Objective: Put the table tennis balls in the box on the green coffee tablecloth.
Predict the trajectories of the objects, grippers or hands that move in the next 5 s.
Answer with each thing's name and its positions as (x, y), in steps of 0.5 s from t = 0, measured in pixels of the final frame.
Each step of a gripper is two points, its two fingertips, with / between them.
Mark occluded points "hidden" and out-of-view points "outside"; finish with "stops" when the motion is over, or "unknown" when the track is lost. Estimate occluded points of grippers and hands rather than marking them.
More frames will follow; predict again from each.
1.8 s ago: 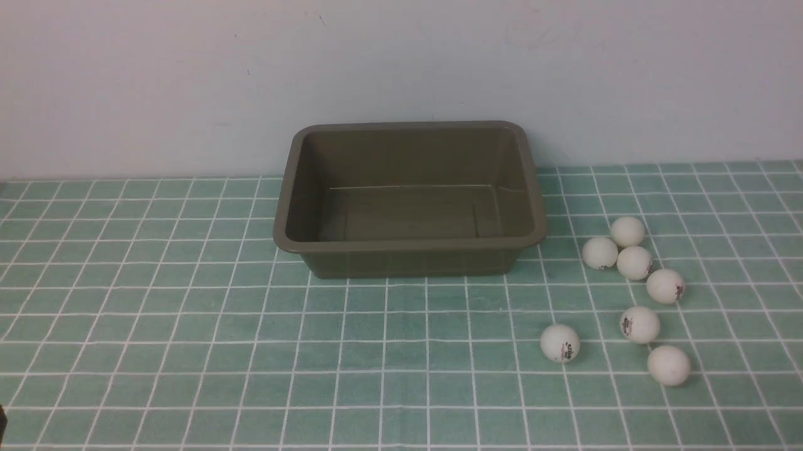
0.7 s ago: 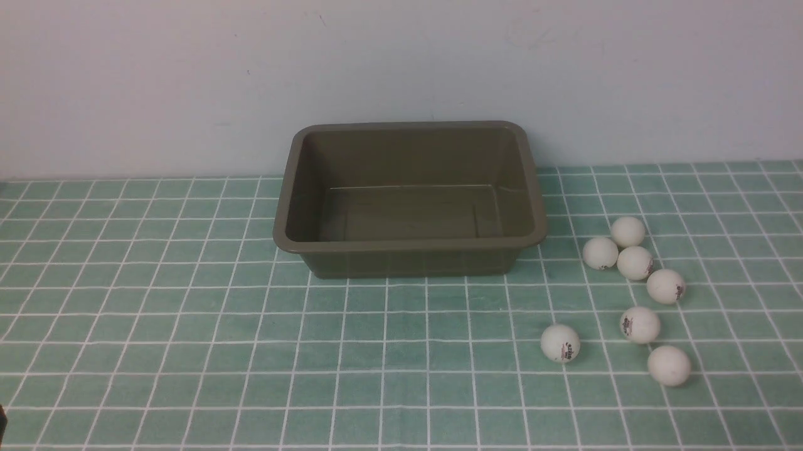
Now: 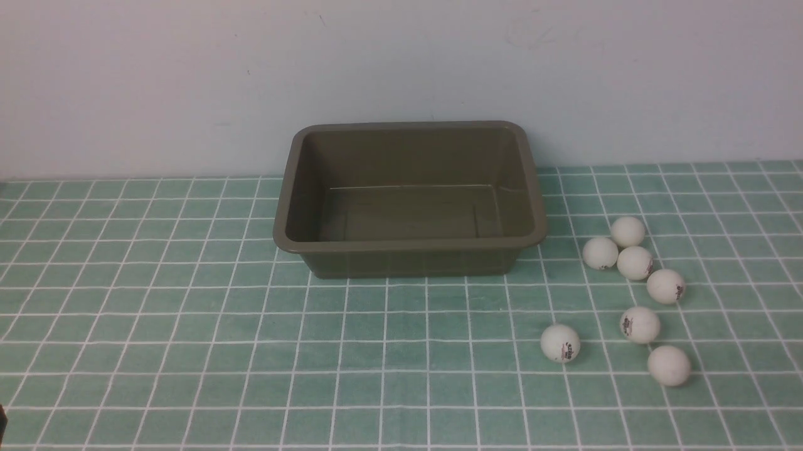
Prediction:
white table tennis ball: (627, 232) (627, 232) (627, 232) (627, 232) (627, 232) (627, 232) (627, 232) (627, 232) (634, 232) (582, 162) (489, 176)
robot's right gripper: outside outside outside (706, 159)/(706, 159) (680, 191)/(680, 191) (633, 191)/(672, 192) (617, 197)/(666, 197) (607, 213)/(653, 212) (613, 230)/(643, 230) (563, 153)/(591, 155) (448, 175)/(473, 169)

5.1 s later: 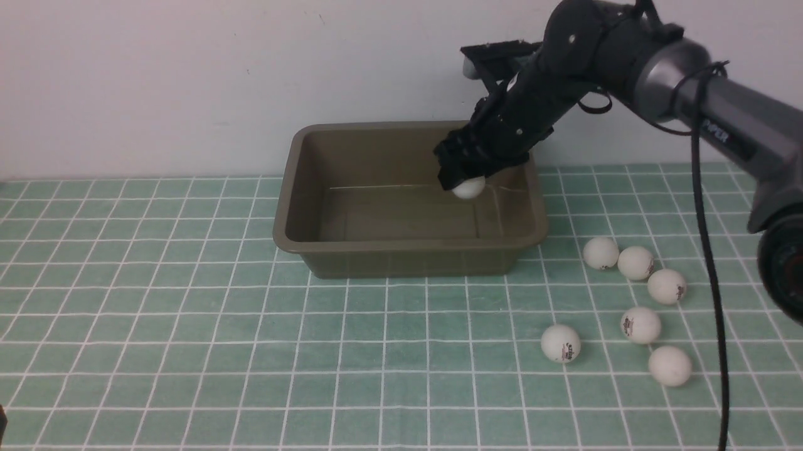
white table tennis ball: (468, 183) (460, 234) (432, 225) (435, 228) (438, 230) (445, 233) (442, 231) (432, 227) (382, 224) (343, 226) (331, 229)
white table tennis ball: (600, 253) (600, 253) (600, 253) (600, 253) (601, 253) (605, 249) (570, 140) (460, 180) (485, 225) hidden hidden
white table tennis ball: (635, 263) (635, 263) (635, 263) (635, 263) (635, 263) (636, 263) (675, 266) (694, 268) (687, 266) stops
white table tennis ball: (665, 287) (665, 287) (665, 287) (665, 287) (665, 287) (665, 287) (675, 296) (674, 297) (673, 300) (676, 305) (681, 311)
robot's right gripper: (443, 185)/(468, 178) (440, 209)/(471, 199) (530, 82)/(569, 65) (603, 226)/(638, 210) (583, 257)/(611, 238) (598, 254)/(620, 238) (488, 134)/(513, 124) (435, 197)/(459, 182) (456, 151)/(495, 131) (608, 41)/(664, 24) (651, 212)/(704, 205)

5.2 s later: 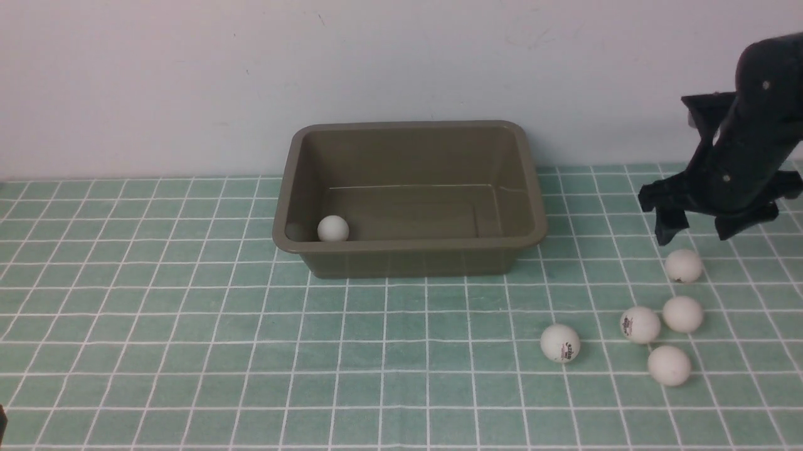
white table tennis ball: (684, 266) (684, 266) (684, 266) (580, 176) (488, 171) (451, 224) (420, 236) (384, 228) (371, 223) (383, 227) (400, 237)
robot's right gripper: (668, 241)/(721, 236) (668, 256)/(718, 252) (663, 275)/(700, 272) (596, 202)/(625, 201) (450, 197)/(476, 186) (443, 206)/(473, 191) (505, 82)/(543, 61) (682, 144)/(735, 127) (685, 271)/(734, 276) (672, 289)/(719, 294) (665, 312)/(710, 315)

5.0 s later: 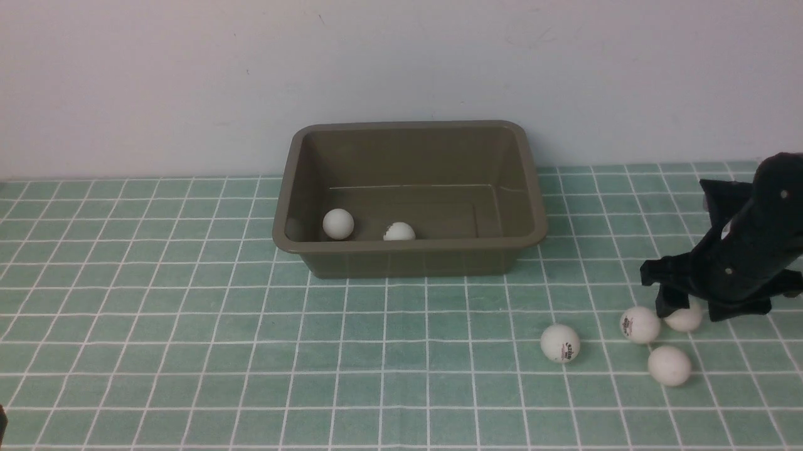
white table tennis ball: (399, 237) (411, 235) (411, 234) (405, 234) (389, 234) (372, 233) (364, 233) stops
white table tennis ball: (683, 313) (677, 266) (587, 219) (479, 182) (445, 204) (411, 225) (395, 236) stops
white table tennis ball: (640, 324) (640, 324) (640, 324) (640, 324) (640, 324) (640, 324) (640, 324) (640, 324) (640, 324) (641, 325) (627, 272)
robot's right gripper: (665, 310)/(710, 314) (665, 296)/(701, 298) (553, 152)/(582, 153) (455, 194)/(485, 189) (488, 136)/(527, 127) (571, 156)/(618, 144) (607, 299)/(651, 282) (623, 304)/(668, 290) (622, 306)/(667, 293) (619, 331)/(663, 318) (619, 315)/(651, 305)

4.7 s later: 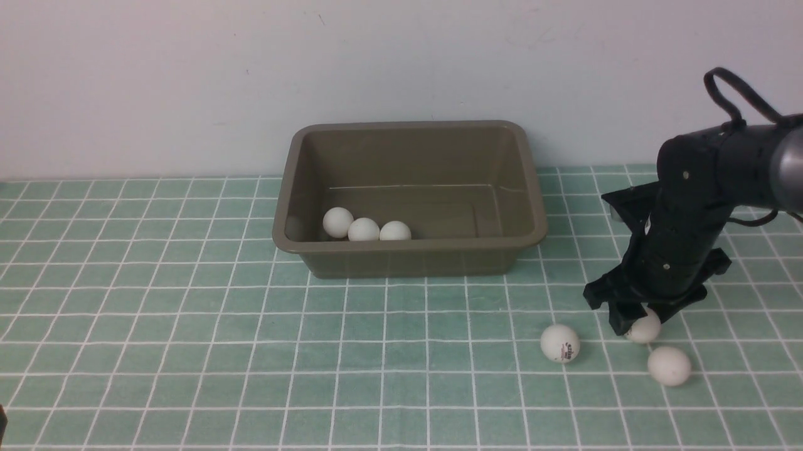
white table tennis ball: (641, 326) (614, 224) (508, 173) (473, 209) (453, 213) (431, 204) (410, 199) (400, 207) (405, 214) stops
white table tennis ball: (560, 343) (560, 343) (560, 343) (560, 343) (560, 343) (560, 343) (560, 343) (560, 343) (561, 343) (522, 271) (484, 199)
robot's right gripper: (620, 327)/(653, 317) (602, 240)/(634, 231) (470, 156)/(499, 148) (455, 185)/(483, 175) (480, 141)/(510, 127) (522, 115)/(559, 103) (558, 280)/(594, 267) (540, 317)/(573, 305) (544, 341)/(577, 328) (546, 350)/(575, 339) (480, 286)/(506, 278)

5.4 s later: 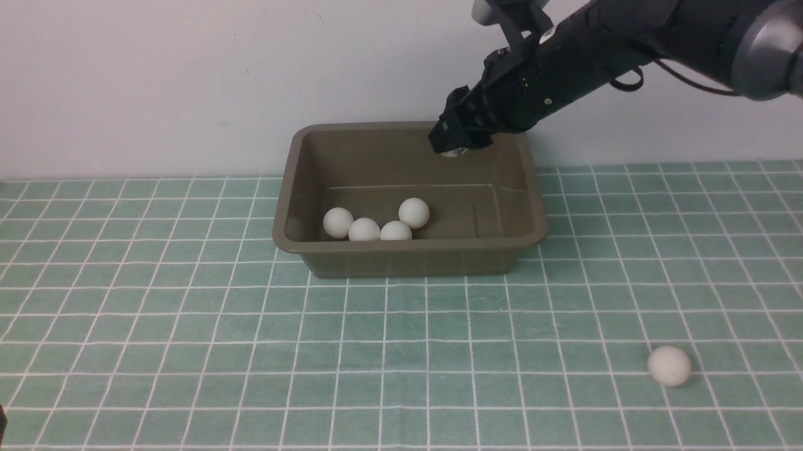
white table tennis ball: (453, 142) (459, 234) (432, 231) stops
white table tennis ball: (669, 366) (669, 366) (669, 366) (669, 366) (669, 366) (669, 366) (669, 366) (669, 366) (621, 302) (503, 143) (459, 227)
robot's right gripper: (436, 143)/(462, 132) (444, 212)/(475, 195) (490, 128)/(530, 104) (748, 139)/outside (675, 295)/(729, 292) (640, 339)/(688, 334) (650, 353)/(694, 348) (647, 366)/(690, 361) (618, 295)/(650, 294) (480, 148)/(507, 142) (436, 203)/(469, 191)

